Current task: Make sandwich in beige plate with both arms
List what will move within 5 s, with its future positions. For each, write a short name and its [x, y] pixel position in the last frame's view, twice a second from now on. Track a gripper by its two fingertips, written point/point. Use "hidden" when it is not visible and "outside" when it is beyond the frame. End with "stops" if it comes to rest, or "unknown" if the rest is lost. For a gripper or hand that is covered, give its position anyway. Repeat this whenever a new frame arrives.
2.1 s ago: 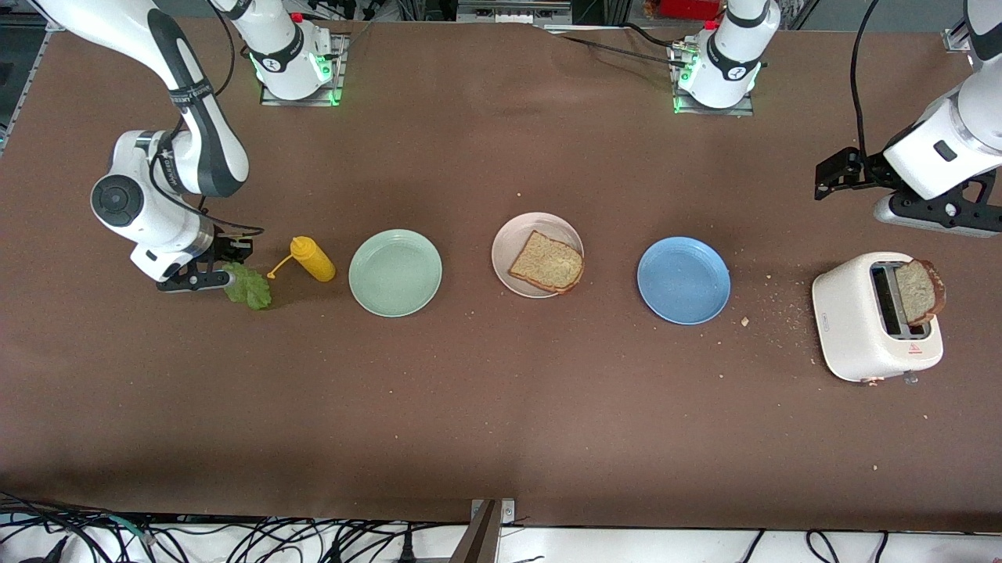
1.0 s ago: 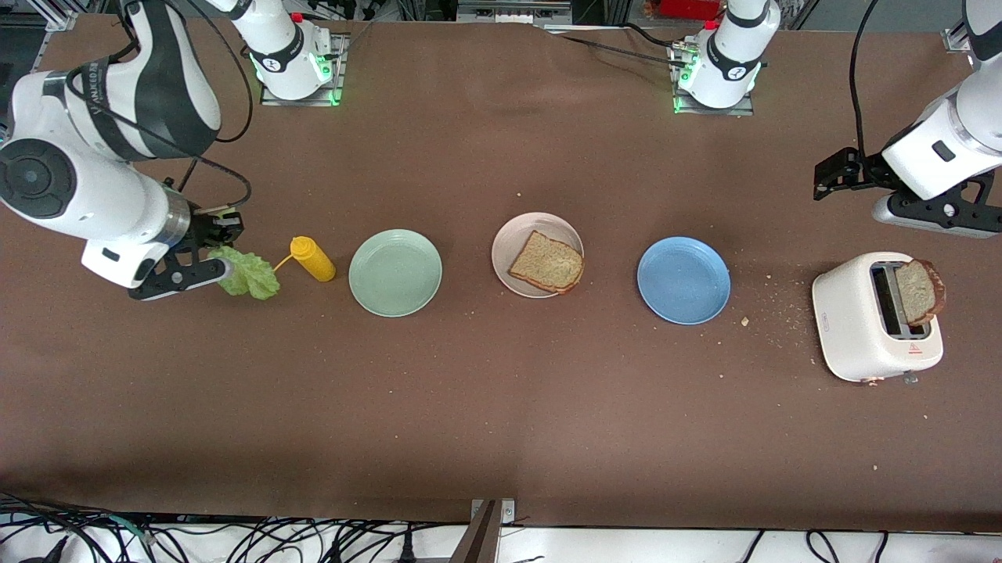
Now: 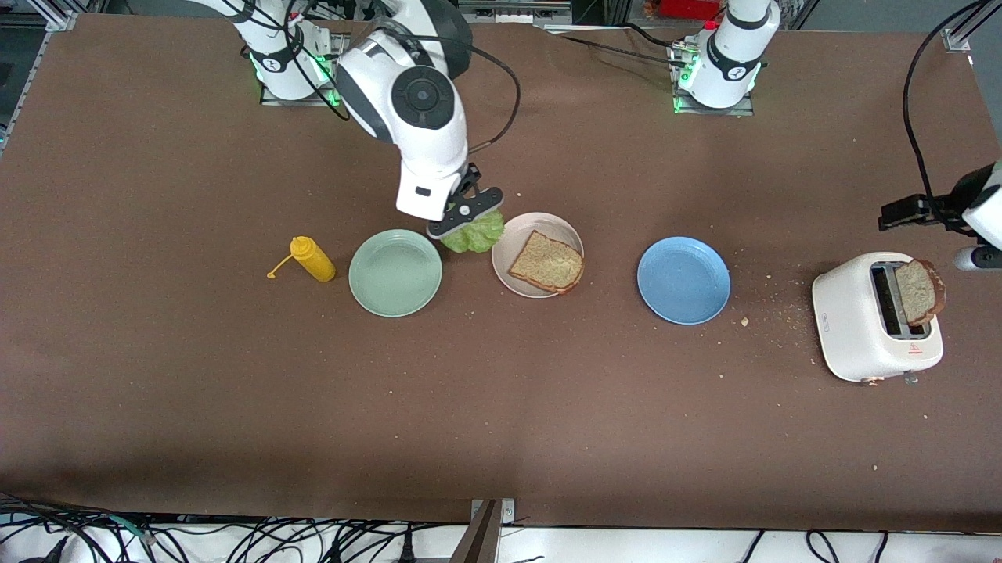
green lettuce leaf: [474, 233] [535, 239] [549, 247] [551, 246] [552, 245] [551, 244] [546, 245] [538, 242] [534, 240] stops
slice of brown bread: [917, 292] [917, 292] [917, 292] [919, 290] [921, 287] [916, 280] [895, 266] [871, 262] [772, 244] [673, 226] [610, 225]
robot's left gripper: [885, 226]/[946, 226] [912, 281]/[971, 276] [911, 286]/[952, 284] [928, 287]/[935, 287] [947, 280]/[952, 280] [937, 265]/[943, 266] [913, 252]/[918, 252] [905, 245]/[910, 246] [821, 209]/[825, 210] [685, 203]/[688, 204] [593, 221]/[595, 222]
robot's right gripper: [447, 207]/[449, 206] [508, 220]/[510, 219] [521, 232]/[523, 230] [514, 239]/[528, 228] [505, 245]/[537, 220] [503, 245]/[535, 221] [490, 251]/[523, 226] [483, 249]/[517, 224] [456, 261]/[495, 238] [397, 273]/[441, 257] [339, 275]/[387, 263]

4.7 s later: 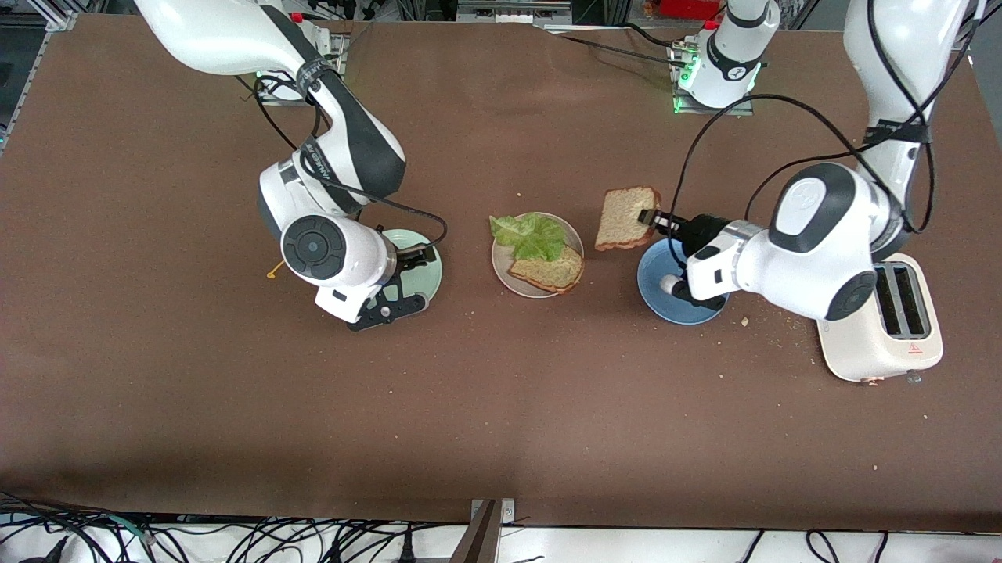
slice of brown bread: [628, 217] [594, 231] [560, 245] [547, 254] [545, 260] stops
robot's left gripper: [641, 214]/[643, 216] [576, 222]/[578, 224] [567, 243]/[568, 245] [562, 251]/[563, 253] [563, 252]/[571, 266] [574, 255]/[585, 276] [606, 267]/[624, 292] [674, 268]/[703, 295] [760, 240]/[812, 264] [806, 199]/[876, 213] [827, 155]/[892, 164]
robot's right gripper: [375, 276]/[421, 262] [298, 277]/[346, 265] [237, 281]/[287, 269] [205, 250]/[260, 239] [166, 225]/[223, 217] [145, 221]/[205, 215] [133, 212]/[195, 206] stops

